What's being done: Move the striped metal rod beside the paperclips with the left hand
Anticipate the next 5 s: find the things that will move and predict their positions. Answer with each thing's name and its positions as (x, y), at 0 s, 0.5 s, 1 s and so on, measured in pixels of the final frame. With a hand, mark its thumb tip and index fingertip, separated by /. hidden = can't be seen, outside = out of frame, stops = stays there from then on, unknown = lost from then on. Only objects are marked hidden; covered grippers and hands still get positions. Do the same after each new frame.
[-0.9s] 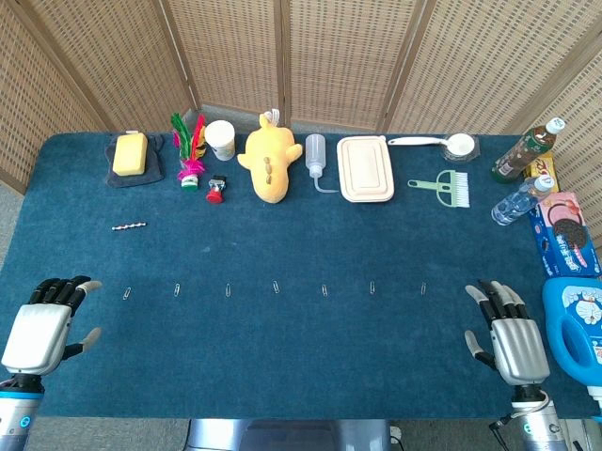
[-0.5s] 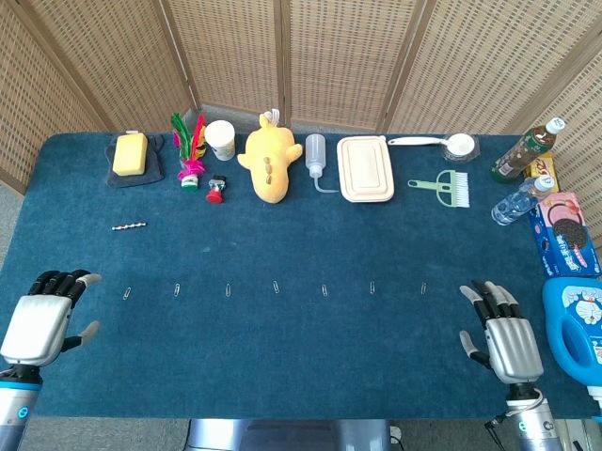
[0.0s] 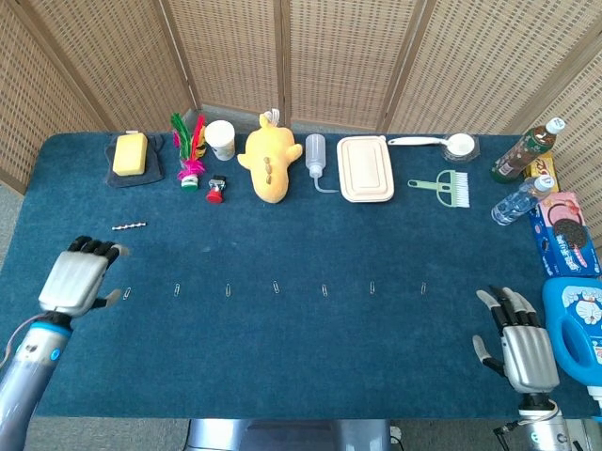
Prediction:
left hand: (119, 291)/(128, 252) (144, 239)/(144, 208) (144, 228)/(146, 200) (143, 225)/(144, 205) (146, 225)/(148, 210) (145, 227)/(147, 215) (143, 228)/(145, 219) (138, 226)/(139, 218) stops

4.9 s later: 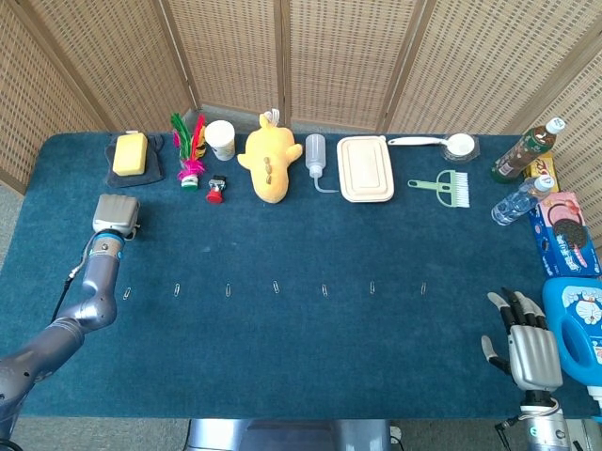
striped metal rod: (123, 226) (124, 227) (130, 224) (124, 244) (110, 278) (118, 293) (126, 286) (124, 255) (134, 239) (157, 244) (167, 249)
silver paperclip: (127, 293) (127, 293) (127, 293) (127, 293) (127, 293) (126, 292) (130, 287) (129, 258) (138, 241) (158, 243) (167, 247)
left hand: (135, 229)/(136, 221) (136, 230)/(137, 222) (143, 228)/(142, 220) (136, 246)/(135, 240) (122, 278)/(120, 272) (127, 292)/(125, 287) (136, 287)/(134, 282) (134, 260)/(133, 255) (144, 246)/(144, 240) (155, 254)/(160, 233) (138, 272)/(141, 240)
right hand: (484, 337)/(489, 294) (485, 337)/(490, 294) (470, 331)/(474, 288) (457, 330)/(458, 287) (454, 331)/(454, 288) (455, 331)/(455, 288) (458, 332)/(459, 289) (457, 332)/(459, 289) (460, 332)/(462, 289) (465, 332)/(468, 289) (468, 330)/(471, 286)

